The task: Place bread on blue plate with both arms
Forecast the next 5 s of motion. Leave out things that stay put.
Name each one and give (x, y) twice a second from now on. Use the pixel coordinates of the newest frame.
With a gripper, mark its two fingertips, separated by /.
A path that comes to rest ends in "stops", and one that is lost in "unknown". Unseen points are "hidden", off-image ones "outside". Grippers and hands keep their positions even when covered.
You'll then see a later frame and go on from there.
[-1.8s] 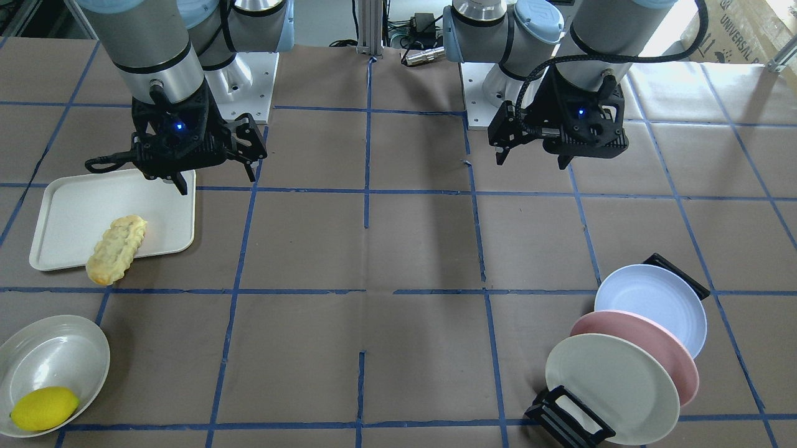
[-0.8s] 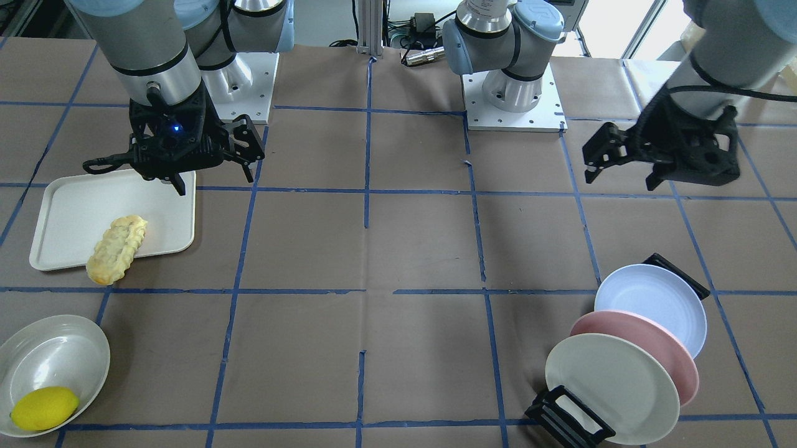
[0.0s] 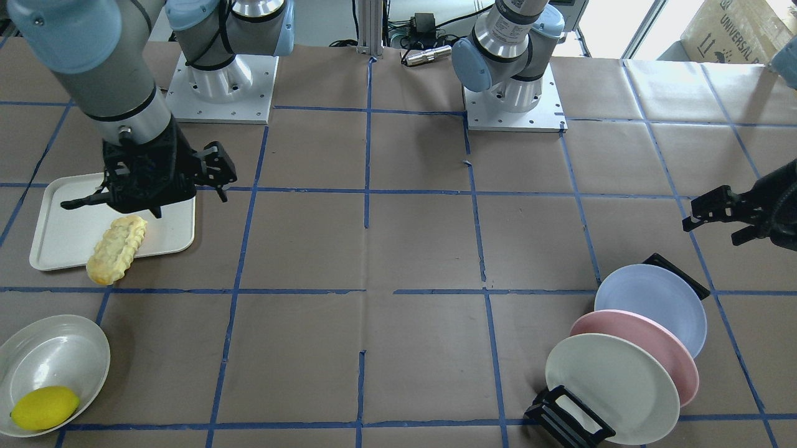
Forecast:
yellow bread: (116, 249) (116, 249) (116, 250) (117, 248) (119, 238) (121, 228) (148, 209) (156, 209) (160, 216) (165, 223) (169, 229)
robot's left gripper: (730, 240)/(684, 228) (734, 266)/(693, 253) (729, 272)/(690, 260) (718, 292)/(683, 279) (723, 317)/(689, 305) (721, 324)/(688, 311) (720, 325)/(686, 312) (719, 325)/(686, 312) (714, 327)/(682, 315) stops
robot's right gripper: (221, 200)/(161, 214) (146, 230)/(91, 247) (134, 246)/(83, 264) (141, 246)/(96, 262) (129, 251)/(111, 257) (115, 240)/(108, 242) (144, 219)/(137, 221) (153, 219)/(147, 222) (131, 232)/(126, 234) (141, 229)/(128, 234) (148, 218)/(100, 233)

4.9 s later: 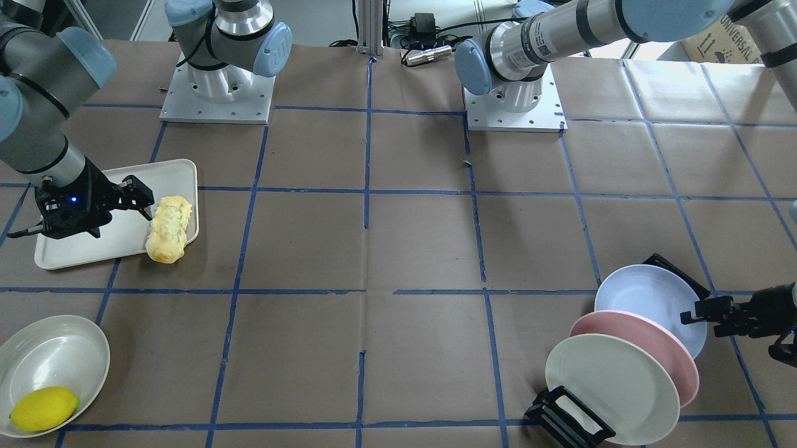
blue plate: (650, 312) (650, 312) (650, 312) (653, 308) (658, 302) (658, 285) (656, 265) (619, 235) (555, 224) (468, 238) (397, 256)
robot's left gripper: (714, 331)/(682, 319) (701, 332)/(677, 323) (693, 327)/(687, 325) (700, 321)/(697, 320) (707, 312)/(704, 311) (712, 302)/(710, 301) (707, 276)/(706, 275) (672, 247)/(671, 246) (611, 229)/(609, 229) (523, 241)/(521, 241) (444, 268)/(442, 267)
robot's right gripper: (148, 220)/(102, 234) (158, 222)/(104, 239) (189, 214)/(133, 233) (211, 208)/(156, 226) (212, 207)/(156, 225) (215, 207)/(160, 225) (217, 207)/(162, 225) stops

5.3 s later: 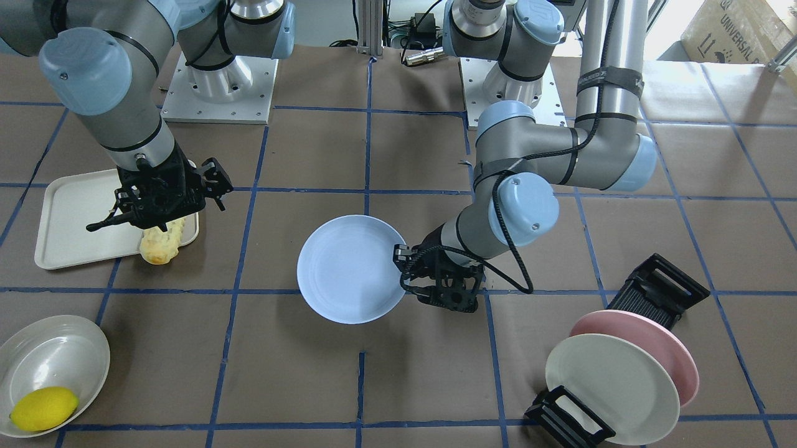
yellow bread: (164, 231) (164, 231) (164, 231) (165, 232) (165, 232) (201, 234) (246, 236) (310, 259) (358, 286) (356, 290) (354, 294)
robot's left gripper: (408, 275)/(405, 275) (399, 281)/(394, 280) (471, 275)/(432, 270) (544, 220)/(490, 220) (573, 177)/(514, 178) (573, 189)/(514, 188) stops
robot's right gripper: (220, 209)/(167, 227) (220, 209)/(168, 227) (196, 219)/(145, 237) (175, 233)/(128, 252) (183, 234)/(139, 250) (176, 241)/(163, 245) (222, 250)/(215, 252) (330, 270)/(323, 272) (363, 294)/(356, 295) (360, 301)/(324, 308) (342, 300)/(292, 312)

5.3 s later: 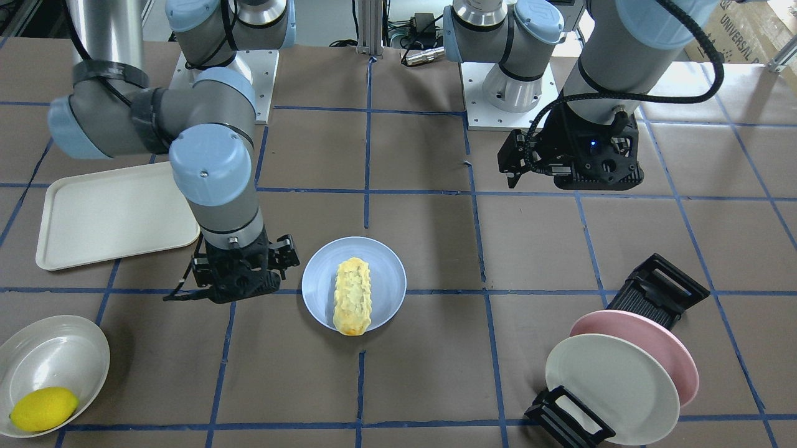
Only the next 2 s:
robot's right gripper: (284, 279)/(231, 291) (237, 225)/(180, 231) (239, 203)/(183, 210) (235, 203)/(176, 210) (232, 204)/(171, 211)

